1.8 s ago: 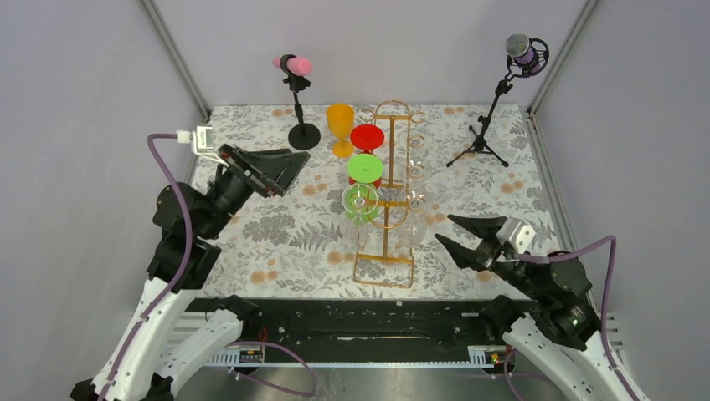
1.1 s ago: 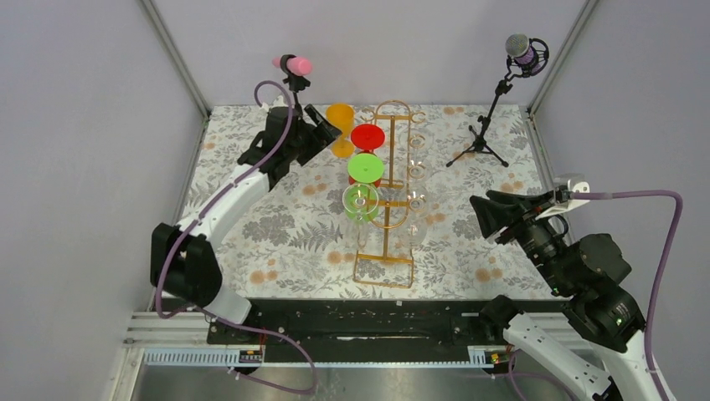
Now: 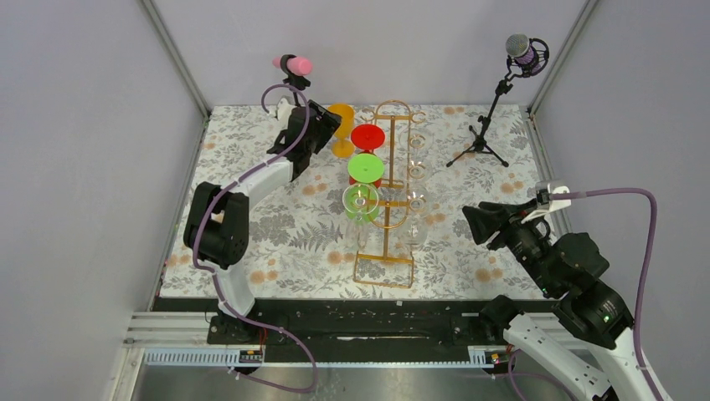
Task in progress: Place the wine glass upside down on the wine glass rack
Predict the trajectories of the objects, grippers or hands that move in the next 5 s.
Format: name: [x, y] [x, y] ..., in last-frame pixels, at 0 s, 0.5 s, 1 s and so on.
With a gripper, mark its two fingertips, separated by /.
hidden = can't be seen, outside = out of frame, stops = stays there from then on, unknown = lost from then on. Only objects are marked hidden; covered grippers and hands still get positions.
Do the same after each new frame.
orange wine glass: [341, 126] [341, 126] [341, 126] [338, 128] [332, 135] [322, 145] [297, 147] [264, 145] [304, 167] [311, 167] [315, 166]
left gripper: [342, 121]/[330, 111] [340, 122]/[330, 114] [338, 124]/[331, 117] [335, 128]/[330, 124] [326, 139]/[321, 136] [312, 156]/[306, 152] [281, 166]/[277, 161] [241, 172]/[239, 167] [270, 177]/[265, 173] [275, 174]/[271, 170] [280, 171]/[276, 167]
right gripper: [463, 208]/[479, 203] [459, 210]/[475, 204] [456, 212]/[472, 206] [454, 211]/[471, 206] [454, 210]/[470, 206] [455, 210]/[470, 206] [457, 204]/[472, 197] [460, 193]/[475, 181] [416, 166]/[431, 151] [390, 154]/[404, 144] [368, 146]/[381, 140]

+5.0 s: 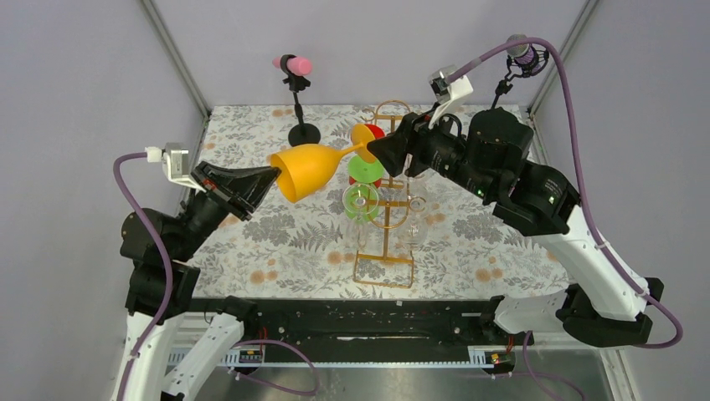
orange wine glass: [316, 166] [324, 169] [332, 173] [332, 186] [326, 207] [320, 228] [302, 231] [302, 235] [302, 235] [306, 227] [302, 179]
left gripper: [281, 172]/[277, 167] [284, 175]/[277, 169] [287, 178]/[277, 170] [291, 185]/[282, 174] [296, 195]/[289, 181] [302, 205]/[297, 187] [312, 208]/[310, 198] [315, 207]/[312, 199] [318, 206]/[315, 199] [318, 201]/[315, 194] [309, 156]/[305, 151]
right gripper: [367, 146]/[379, 141] [375, 151]/[384, 146] [382, 156]/[388, 152] [377, 164]/[381, 160] [364, 174]/[367, 169] [351, 185]/[352, 179] [331, 187]/[328, 181] [325, 191]/[323, 184] [322, 193]/[320, 184] [332, 200]/[337, 170] [388, 149]/[404, 128]

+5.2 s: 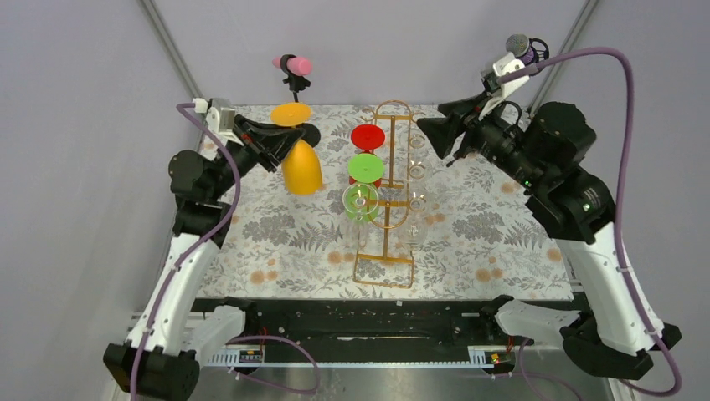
orange wine glass: [300, 155] [311, 134] [325, 123] [342, 127] [347, 131] [350, 130] [357, 131] [358, 133] [361, 133] stops
left gripper: [304, 133]/[300, 128] [319, 116]/[314, 111] [335, 109]/[330, 105] [352, 117]/[347, 112] [358, 121]/[354, 116] [362, 120]/[357, 115] [363, 124]/[358, 118] [363, 127]/[359, 120] [366, 127]/[363, 118] [367, 128]/[364, 117] [362, 131]/[356, 110]
right gripper: [417, 122]/[438, 106] [460, 157]/[474, 151] [468, 177]/[479, 174] [464, 187]/[474, 184] [462, 191]/[472, 187] [460, 190]/[472, 187] stops

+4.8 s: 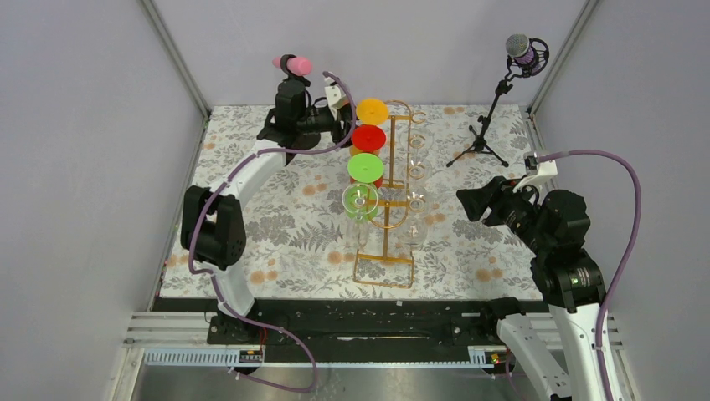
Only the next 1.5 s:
left gripper: [365, 132]/[361, 112] [357, 130]/[348, 105] [323, 137]/[317, 121] [300, 187]/[281, 166]
right gripper: [456, 192]/[468, 188] [454, 193]/[466, 189] [459, 194]/[470, 191] [461, 222]/[465, 212]

